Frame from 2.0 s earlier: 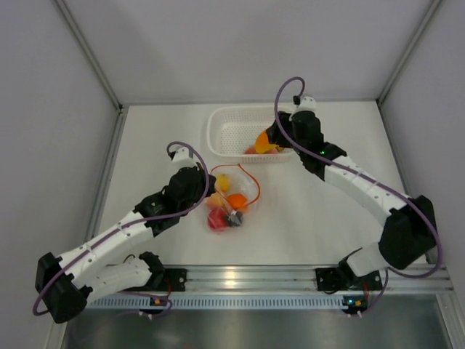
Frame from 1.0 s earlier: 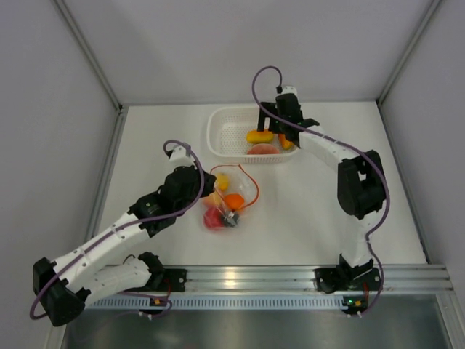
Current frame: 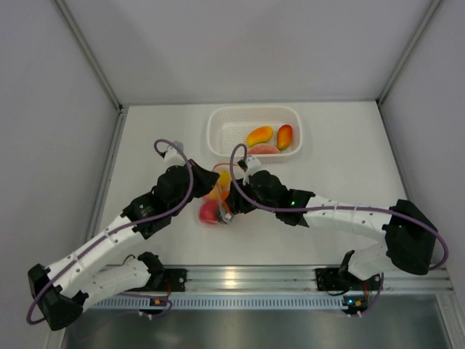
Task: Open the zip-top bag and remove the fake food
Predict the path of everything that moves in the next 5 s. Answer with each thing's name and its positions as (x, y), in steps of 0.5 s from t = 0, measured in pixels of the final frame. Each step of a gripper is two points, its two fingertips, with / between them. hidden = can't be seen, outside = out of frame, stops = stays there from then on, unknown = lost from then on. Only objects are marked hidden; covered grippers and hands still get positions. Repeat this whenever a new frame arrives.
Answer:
clear zip-top bag with orange zipper: (224, 193) (218, 196) (215, 198) (213, 200) (213, 202) (214, 204) (214, 205) (232, 204) (238, 203) (244, 202) (241, 200)
round orange: (228, 199) (221, 202) (218, 204) (217, 207) (217, 206) (219, 204) (221, 204) (235, 204) (239, 192) (248, 171) (279, 127)
small dark round fruit: (225, 215) (215, 216) (212, 218) (212, 220) (217, 219) (224, 217) (224, 221) (244, 219) (247, 216) (247, 213) (244, 210)
peach: (211, 193) (208, 196) hidden hidden (198, 209) (195, 211) (195, 212) (218, 209) (226, 210) (231, 211) (228, 207)
yellow lemon: (222, 180) (222, 180) (219, 181) (213, 181) hidden hidden hidden hidden hidden (235, 194) (234, 192)
red apple: (211, 212) (202, 209) (198, 211) (196, 215) (198, 219) (207, 224) (205, 224) (228, 227) (234, 229) (237, 230) (233, 228)
robot's left gripper: (217, 174)/(217, 174) (217, 180)/(217, 180) (218, 181)/(218, 181) (218, 185)/(218, 185) (223, 185)/(223, 185) (224, 184)/(224, 184) (221, 186)/(221, 186) (230, 181)/(230, 181) (224, 183)/(224, 183) (226, 187)/(226, 187) (220, 182)/(220, 182)
robot's right gripper: (223, 203)/(232, 200) (215, 214)/(228, 208) (213, 202)/(229, 195) (211, 208)/(228, 198) (209, 199)/(225, 193) (200, 195)/(219, 188) (207, 201)/(223, 195) (223, 199)/(239, 192) (232, 191)/(249, 184) (236, 176)/(253, 165) (265, 116)/(286, 115)

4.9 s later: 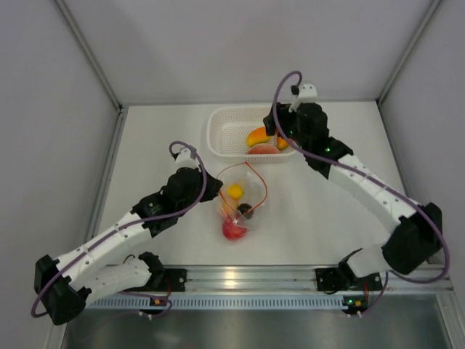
clear zip-top bag with orange zipper: (241, 200) (240, 197) (239, 194) (238, 195) (237, 198) (234, 202) (231, 207) (230, 207) (231, 206) (231, 200) (232, 192)
yellow-orange mango: (259, 135) (257, 135) (250, 131) stops
round orange: (279, 127) (276, 132) (268, 130) (269, 125) stops
small dark round fruit: (245, 211) (241, 207) (240, 205) (240, 205) (240, 207) (239, 210) (238, 214) hidden hidden hidden (272, 141)
peach: (228, 207) (225, 203) (223, 201) (223, 201) (221, 202) (220, 205) (216, 210) (214, 211) (214, 210) (215, 206) (216, 200)
yellow lemon: (235, 192) (232, 189) (231, 186) (231, 185) (230, 188) (228, 192) (226, 196) (225, 198) (225, 197) (223, 192) (221, 187)
red apple: (234, 228) (230, 224) (228, 221) (229, 221) (230, 222) (230, 224) (227, 229) (225, 230) (224, 229) (223, 225) (223, 220)
robot's left gripper: (220, 182)/(220, 182) (223, 175)/(223, 175) (223, 174)/(223, 174) (225, 173)/(225, 173) (227, 178)/(227, 178) (225, 183)/(225, 183) (224, 187)/(224, 187) (222, 188)/(222, 188) (221, 187)/(221, 187) (222, 179)/(222, 179) (222, 172)/(222, 172)
robot's right gripper: (267, 119)/(287, 118) (263, 130)/(286, 127) (263, 130)/(276, 129) (238, 182)/(246, 179) (232, 189)/(243, 188) (232, 199)/(246, 199) (229, 210)/(245, 209) (232, 208)/(244, 207) (240, 185)/(253, 183) (272, 128)/(286, 129) (261, 134)/(285, 134)

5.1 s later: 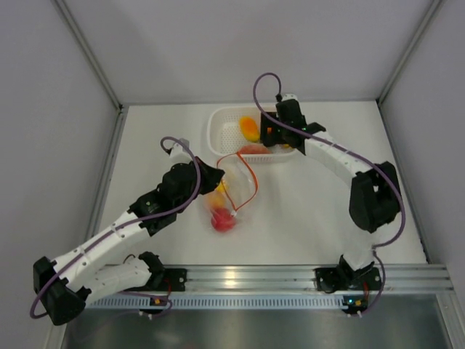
clear zip-top bag with orange zipper: (232, 192) (231, 191) (226, 194) (224, 194) (226, 193) (227, 193) (245, 189) (256, 184) (256, 185) (256, 183) (245, 187)
peach: (217, 200) (218, 199) (213, 199) (211, 199) (211, 200) (211, 200) (236, 196) (260, 188) hidden hidden (251, 177)
yellow lemon: (221, 187) (221, 186) (220, 183) (220, 183) (220, 185) (220, 187) (234, 181) (251, 173) hidden hidden (235, 188)
red apple: (223, 220) (224, 220) (215, 217) (215, 216) (218, 216) (221, 217) (242, 213) (265, 204) (265, 203) (266, 203) (240, 210)
robot's left gripper: (222, 171)/(222, 171) (220, 170)/(220, 170) (220, 177)/(220, 177) (218, 179)/(218, 179) (218, 176)/(218, 176) (225, 177)/(225, 177) (226, 175)/(226, 175) (226, 183)/(226, 183) (228, 184)/(228, 184) (229, 179)/(229, 179) (229, 167)/(229, 167)
robot's right gripper: (262, 137)/(283, 137) (235, 170)/(245, 168) (215, 194)/(228, 192) (221, 191)/(234, 190) (230, 187)/(241, 186) (219, 182)/(229, 181) (240, 178)/(251, 179) (252, 175)/(266, 172) (246, 187)/(267, 182) (246, 180)/(266, 176) (234, 187)/(252, 177)

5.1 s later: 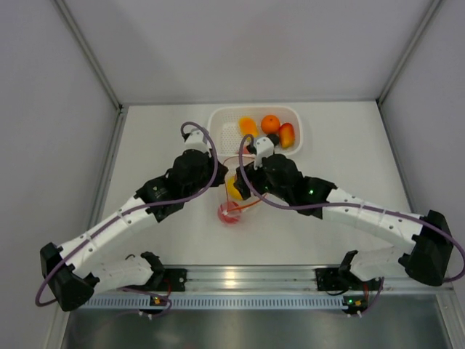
peach: (251, 177) (251, 149) (249, 125) (226, 128) stops
red apple: (230, 212) (229, 213) (230, 214) (230, 214) (230, 214) (231, 215) (234, 215) (241, 213) (245, 211) (246, 211) (253, 207)
robot's left gripper: (225, 169)/(225, 169) (217, 173)/(217, 173) (215, 174)/(215, 174) (217, 175)/(217, 175) (218, 175)/(218, 175) (220, 176)/(220, 176) (223, 178)/(223, 178) (225, 180)/(225, 180) (223, 183)/(223, 183) stops
robot's right gripper: (236, 183)/(254, 172) (258, 133)/(278, 128) (237, 128)/(255, 124) (233, 129)/(253, 124) (252, 143)/(262, 139) (233, 180)/(242, 176) (229, 182)/(238, 180) (223, 183)/(233, 181) (220, 183)/(236, 180) (225, 189)/(240, 185) (225, 184)/(242, 179)

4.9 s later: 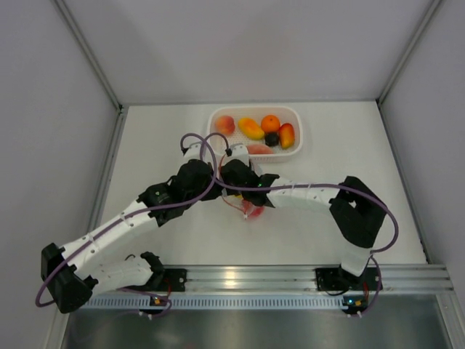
clear zip-top bag with orange zipper: (243, 186) (242, 186) (228, 190) (227, 186) (227, 184) (222, 183) (223, 183) (224, 185) (223, 189) (221, 198) (221, 210)
yellow lemon: (235, 186) hidden (227, 193) (260, 155) (267, 132) (260, 127) hidden (260, 136) stops
red apple: (253, 207) (249, 208) (224, 209) (223, 209) (222, 207) (209, 206) (214, 207) (214, 208) (214, 213) (215, 223) (219, 236)
robot's left gripper: (222, 185)/(222, 185) (215, 177)/(215, 177) (213, 175)/(213, 175) (206, 174)/(206, 174) (205, 173)/(205, 173) (202, 172)/(202, 172) (205, 174)/(205, 174) (207, 176)/(207, 176) (208, 179)/(208, 179) (206, 184)/(206, 184) (204, 191)/(204, 191)
robot's right gripper: (226, 185)/(242, 180) (223, 188)/(239, 179) (211, 196)/(222, 181) (245, 149)/(261, 142) (258, 125)/(275, 125) (249, 129)/(271, 127) (225, 157)/(234, 152) (213, 177)/(224, 173) (209, 188)/(221, 186) (204, 202)/(219, 198) (204, 230)/(223, 221)

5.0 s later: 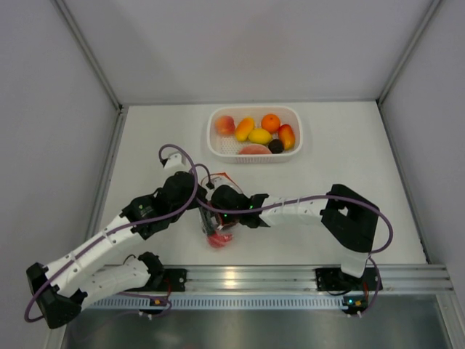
clear zip-top bag with orange zipper: (221, 210) (223, 216) (224, 213) (222, 210) (230, 200) (228, 195) (230, 191) (236, 187) (236, 196) (222, 188) (191, 177)
red apple: (219, 236) (217, 232) (221, 224) (220, 217) (229, 210) hidden hidden (227, 196) (224, 205) (242, 166) (267, 119)
robot's left gripper: (204, 191)/(204, 191) (205, 193)/(205, 193) (205, 193)/(205, 193) (203, 194)/(203, 194) (207, 188)/(207, 188) (202, 185)/(202, 185) (201, 187)/(201, 187) (212, 193)/(212, 193) (206, 188)/(206, 188) (202, 187)/(202, 187) (152, 160)/(152, 160)
robot's right gripper: (204, 230)/(223, 221) (212, 242)/(232, 230) (210, 230)/(232, 218) (209, 219)/(226, 209) (218, 211)/(236, 201) (223, 209)/(239, 196) (231, 200)/(248, 189) (217, 197)/(234, 184) (219, 218)/(229, 198) (231, 181)/(248, 166) (258, 123)/(278, 122)

